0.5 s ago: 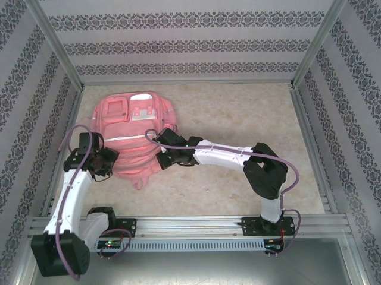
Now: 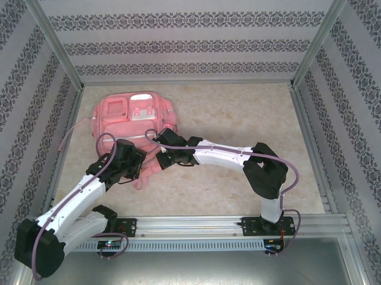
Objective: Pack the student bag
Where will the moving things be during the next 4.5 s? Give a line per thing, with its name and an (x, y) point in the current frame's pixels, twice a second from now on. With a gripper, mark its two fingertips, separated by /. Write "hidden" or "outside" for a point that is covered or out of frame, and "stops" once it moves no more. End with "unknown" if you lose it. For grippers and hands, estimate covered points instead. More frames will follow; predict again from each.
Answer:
pink backpack: (134, 135) (133, 136) (131, 137) (132, 137) (162, 129) (177, 129) stops
robot's left gripper: (141, 167)/(145, 156) (140, 161)/(141, 160) (132, 164)/(133, 163) (143, 161)/(143, 160) (178, 149)/(178, 149) (170, 153)/(187, 142) (95, 150)/(115, 137) (98, 144)/(119, 139) (110, 138)/(130, 137) (112, 135)/(132, 134)
robot's right gripper: (161, 159)/(161, 159) (164, 160)/(164, 160) (179, 138)/(179, 138) (182, 132)/(182, 132) (213, 124)/(213, 124) (224, 118)/(232, 119) (243, 122)/(265, 125) (255, 133)/(277, 138) (250, 129)/(271, 131) (249, 128)/(270, 130)

